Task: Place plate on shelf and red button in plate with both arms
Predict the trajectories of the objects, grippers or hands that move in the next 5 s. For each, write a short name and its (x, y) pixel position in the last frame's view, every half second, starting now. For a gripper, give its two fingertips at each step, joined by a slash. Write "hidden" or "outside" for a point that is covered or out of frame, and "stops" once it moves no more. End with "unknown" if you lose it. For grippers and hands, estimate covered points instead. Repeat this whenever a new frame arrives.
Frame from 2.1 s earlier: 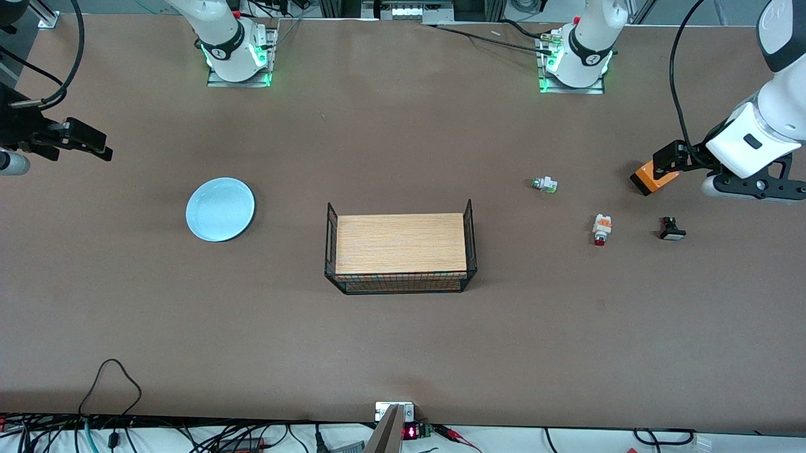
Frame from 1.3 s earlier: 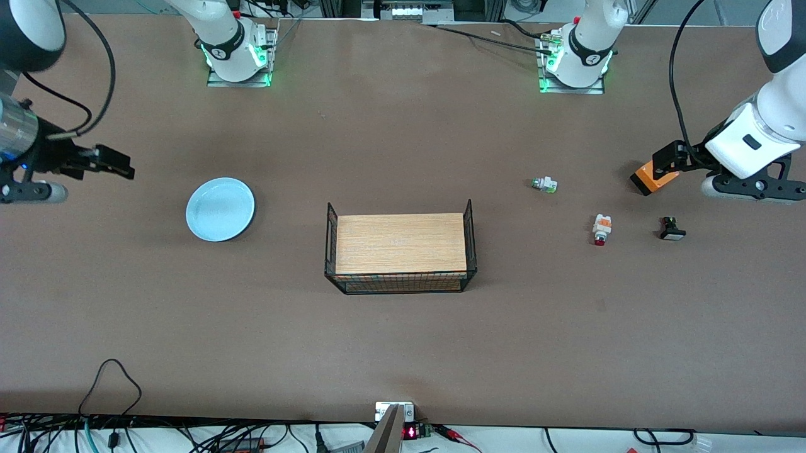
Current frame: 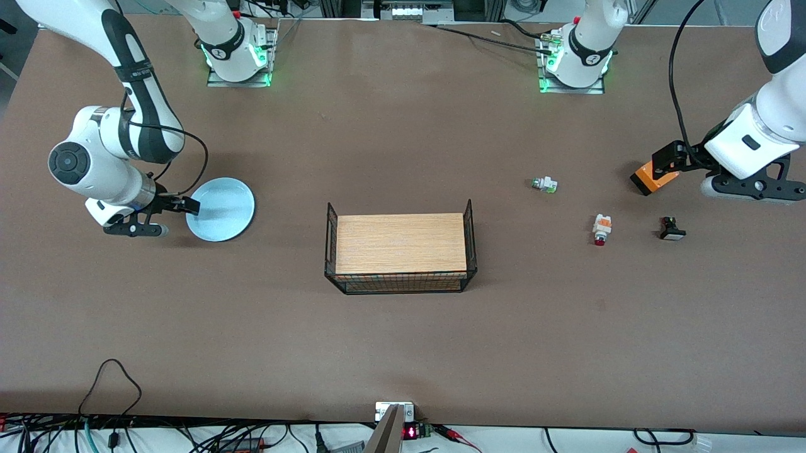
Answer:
light blue plate: (220, 209) (220, 209) (221, 209) (223, 208) (223, 208) (217, 206) (237, 196) (301, 190) (354, 191) (376, 206) (392, 211)
robot's right gripper: (160, 210)/(193, 212) (168, 206)/(200, 207) (176, 202)/(205, 204) (192, 204)/(195, 204) (188, 205)/(190, 205) (174, 200)/(175, 200) (200, 175)/(201, 175) (264, 157)/(264, 158) (336, 151)/(336, 152) (350, 174)/(351, 175) (370, 175)/(371, 176)

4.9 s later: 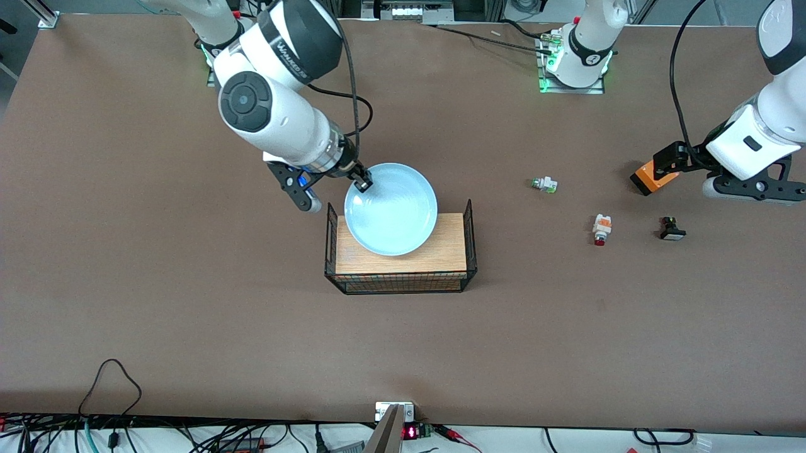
light blue plate: (390, 209) (397, 216) (398, 230) stops
red push button: (602, 229) (602, 229) (602, 229) (602, 229) (602, 229) (602, 229) (602, 229) (600, 230) (590, 224) (534, 211) (443, 209)
robot's left gripper: (656, 176)/(705, 181) (656, 176)/(705, 181) (656, 176)/(705, 181) (651, 168)/(698, 172) (625, 187)/(664, 190) (597, 219)/(631, 229) (587, 222)/(618, 233) (592, 225)/(606, 230) (593, 218)/(607, 225) (537, 196)/(554, 205) (415, 204)/(432, 211)
robot's right gripper: (365, 175)/(365, 176) (372, 184)/(373, 184) (374, 198)/(375, 199) (363, 195)/(377, 210) (309, 174)/(340, 196) (183, 203)/(224, 213) (110, 207)/(156, 212) (58, 184)/(105, 186) (58, 156)/(106, 158) (66, 152)/(115, 152) (69, 153)/(118, 152)

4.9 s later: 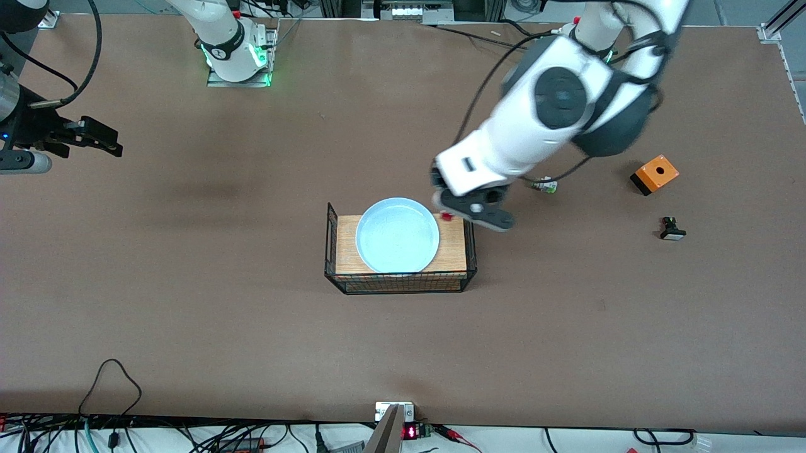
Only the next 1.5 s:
red push button: (450, 204) (427, 221) (404, 238) (404, 238)
robot's left gripper: (440, 192)/(458, 199) (394, 223)/(410, 230) (392, 224)/(418, 237) (449, 196)/(492, 208)

